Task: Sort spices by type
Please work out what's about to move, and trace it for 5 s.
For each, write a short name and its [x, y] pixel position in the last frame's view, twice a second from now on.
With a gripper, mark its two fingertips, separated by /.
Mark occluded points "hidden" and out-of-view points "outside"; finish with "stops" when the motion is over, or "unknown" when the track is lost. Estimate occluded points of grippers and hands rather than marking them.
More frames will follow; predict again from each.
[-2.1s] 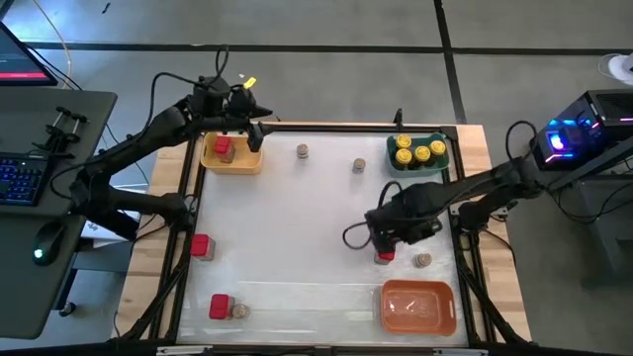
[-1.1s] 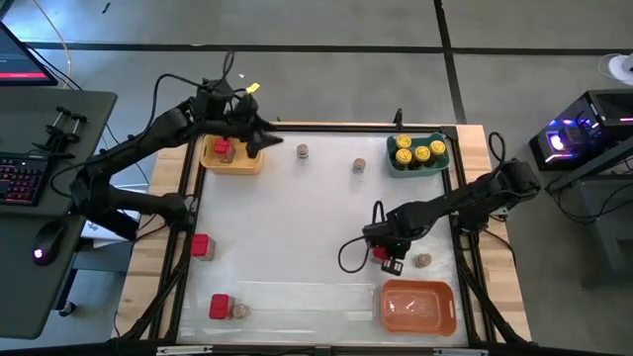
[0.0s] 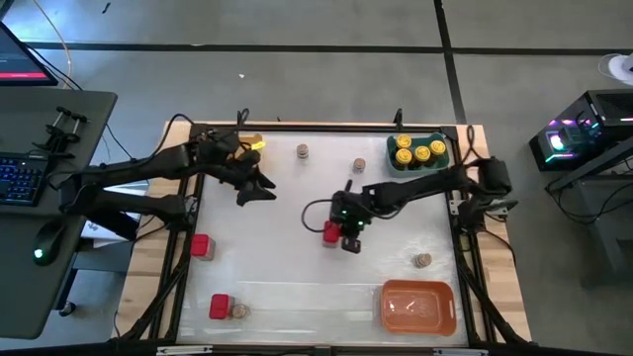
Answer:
red-capped spice jar: [331, 234] [295, 231] [287, 230] [287, 230] [287, 230] hidden hidden hidden hidden hidden [263, 229]
robot's left gripper: [275, 188]/[275, 197] [262, 196]/[264, 205] [260, 202]/[264, 211] [273, 219]/[285, 223] [280, 224]/[295, 226] [279, 228]/[294, 228] [273, 230]/[289, 228] [278, 229]/[293, 227] [271, 225]/[287, 224] [265, 222]/[281, 223] [247, 204]/[263, 204]
robot's right gripper: [338, 235]/[338, 235] [300, 230]/[300, 230] [316, 233]/[316, 233] [355, 205]/[355, 205] [373, 206]/[373, 206] [371, 209]/[371, 209] [369, 208]/[369, 208] [368, 207]/[368, 207] stops

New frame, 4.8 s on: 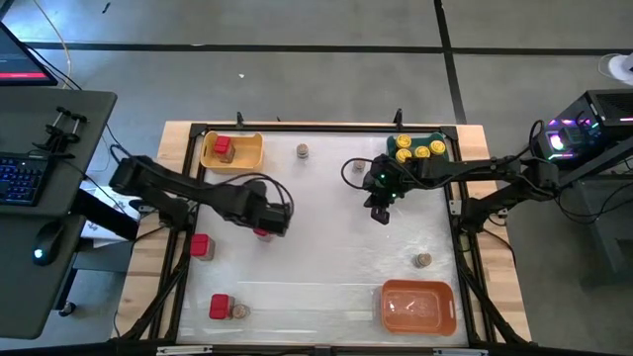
red-capped spice jar: [263, 229] [264, 229] [264, 229] [264, 229] [263, 229] [263, 229] [263, 229] [263, 229] [264, 229] hidden [232, 144]
robot's left gripper: [257, 211]/[273, 212] [244, 199]/[260, 201] [243, 201]/[264, 205] [257, 220]/[276, 227] [255, 215]/[274, 222] [250, 214]/[269, 218] [254, 221]/[273, 226] [254, 225]/[273, 231] [261, 225]/[271, 229] [240, 151]/[251, 154] [233, 131]/[242, 133]
robot's right gripper: [364, 206]/[364, 206] [362, 205]/[362, 205] [361, 204]/[361, 204] [360, 203]/[360, 203] [360, 203]/[360, 203] [360, 203]/[360, 203] [357, 201]/[357, 201] [356, 200]/[356, 200] [356, 200]/[356, 200] [354, 198]/[354, 198] [351, 186]/[351, 186]

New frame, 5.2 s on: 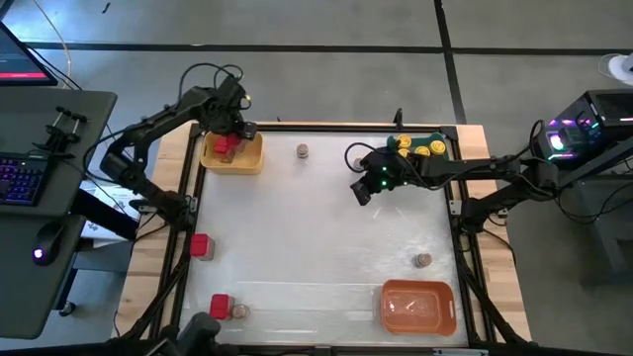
robot's left gripper: [232, 135]/[242, 137] [229, 141]/[239, 142] [226, 143]/[243, 146] [226, 129]/[243, 131] [251, 145]/[252, 146] [248, 149]/[248, 149] [239, 148]/[239, 148] [241, 146]/[241, 146] [246, 153]/[246, 153] [213, 213]/[213, 213] [193, 236]/[193, 236]

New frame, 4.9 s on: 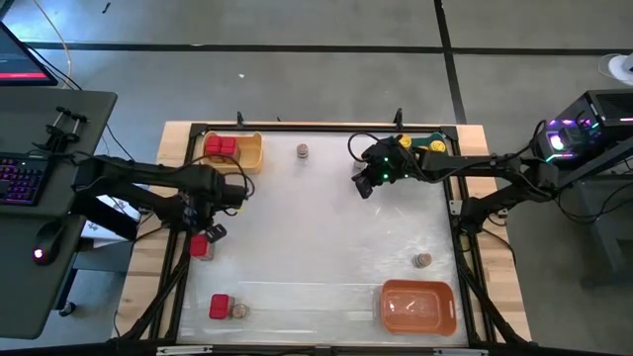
red-capped spice jar: [203, 247] [202, 248] [202, 248] [205, 244] [237, 223] [257, 210] stops
robot's left gripper: [195, 233]/[195, 233] [194, 244]/[194, 244] [198, 249]/[198, 249] [205, 244]/[205, 244] [235, 224]/[235, 224] [265, 199]/[265, 199] [244, 191]/[246, 192] [240, 193]/[254, 194] [247, 199]/[263, 199] [248, 194]/[264, 197] [243, 192]/[259, 193]

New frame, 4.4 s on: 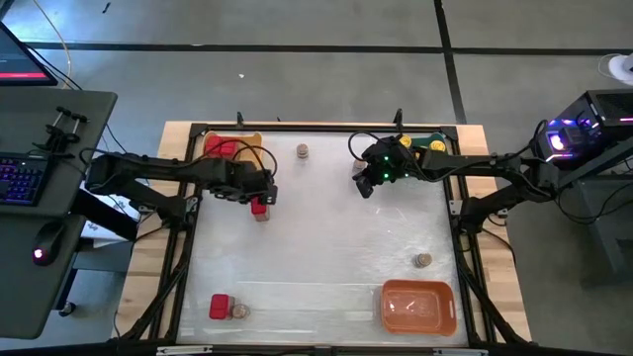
robot's left gripper: [248, 195]/[264, 197] [242, 193]/[258, 194] [243, 191]/[259, 193] [245, 192]/[263, 191] [236, 194]/[256, 190] [246, 202]/[265, 199] [249, 204]/[269, 202] [254, 203]/[273, 201] [255, 199]/[274, 199] [262, 199]/[281, 198] [266, 198]/[284, 201]

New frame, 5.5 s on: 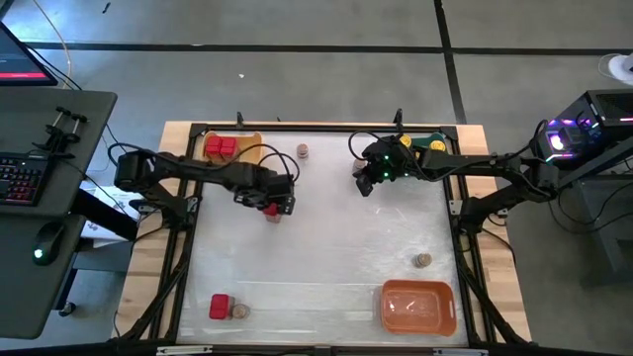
red-capped spice jar: [272, 210] [272, 211] [246, 129] [245, 141] [241, 149] [243, 150] [243, 150] [243, 150] [242, 150] [237, 151] [236, 152]
robot's left gripper: [263, 205]/[280, 209] [269, 208]/[278, 210] [242, 124]/[252, 126] [245, 140]/[254, 140] [234, 146]/[243, 148] [232, 144]/[249, 148] [244, 132]/[257, 137] [251, 139]/[251, 139] [251, 147]/[251, 147] [241, 152]/[241, 152] [245, 152]/[245, 152]

